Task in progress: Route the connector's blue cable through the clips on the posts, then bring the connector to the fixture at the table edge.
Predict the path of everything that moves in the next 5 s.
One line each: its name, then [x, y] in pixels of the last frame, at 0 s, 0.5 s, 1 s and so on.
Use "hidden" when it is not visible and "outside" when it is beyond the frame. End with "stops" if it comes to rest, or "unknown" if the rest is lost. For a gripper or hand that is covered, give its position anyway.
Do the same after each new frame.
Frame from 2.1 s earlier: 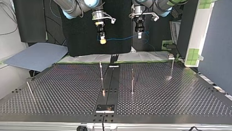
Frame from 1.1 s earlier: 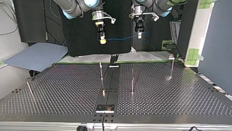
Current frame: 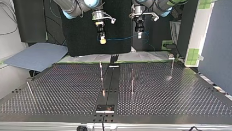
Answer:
blue cable with connector: [133, 37] [133, 37] [134, 37] [135, 37] [135, 37] [135, 37] [135, 41] [133, 48] [133, 54] [132, 59] [130, 65]
robot's left gripper: [140, 38] [140, 38] [139, 37] [138, 40] [139, 41] [141, 39] [144, 43] [147, 51] [151, 59] [152, 61] [150, 66]
robot's right gripper: [104, 42] [104, 42] [109, 37] [115, 39] [116, 37] [112, 39] [108, 45] [104, 53] [103, 55] [103, 62] [100, 68]

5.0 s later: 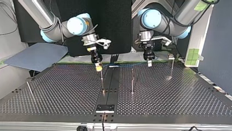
blue cable with connector: [130, 65] [128, 67] [127, 69] [126, 69] [125, 70] [124, 74] stops
robot's left gripper: [150, 66] [147, 70] [145, 70] [144, 72] [145, 79] [148, 84] [151, 85] [150, 88] [151, 89] [149, 88] [148, 90]
robot's right gripper: [100, 68] [96, 70] [95, 70] [94, 70] [92, 71] [90, 72] [91, 75] [92, 80] [92, 82] [94, 81] [94, 81]

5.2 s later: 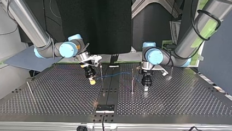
robot's left gripper: [146, 90] [146, 88] [150, 84] [148, 80] [147, 71] [144, 59] [140, 62] [139, 64] [140, 64] [141, 64] [137, 64]
robot's right gripper: [94, 81] [95, 80] [95, 80] [95, 79] [96, 79] [97, 77] stops

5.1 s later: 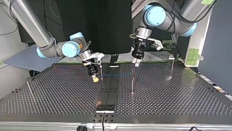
robot's left gripper: [136, 64] [127, 64] [118, 63] [119, 63] [120, 65] [120, 66] [115, 70] [116, 71] [116, 75] [119, 76] [123, 77]

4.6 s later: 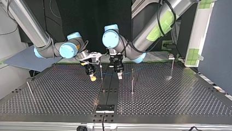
blue cable with connector: [125, 74] [125, 74] [125, 74] [125, 74] [125, 73] [125, 73] [125, 70] [125, 65] [125, 63] [125, 62] [125, 60]
robot's left gripper: [120, 76] [123, 77] [124, 78] [124, 78] [123, 77] [123, 77] [122, 74] [117, 67] [115, 62] [116, 61] [117, 60]
robot's right gripper: [94, 77] [95, 77] [95, 77] [95, 77] [95, 77] [95, 77] [95, 75] [95, 72] [94, 69] [92, 66] [92, 60]

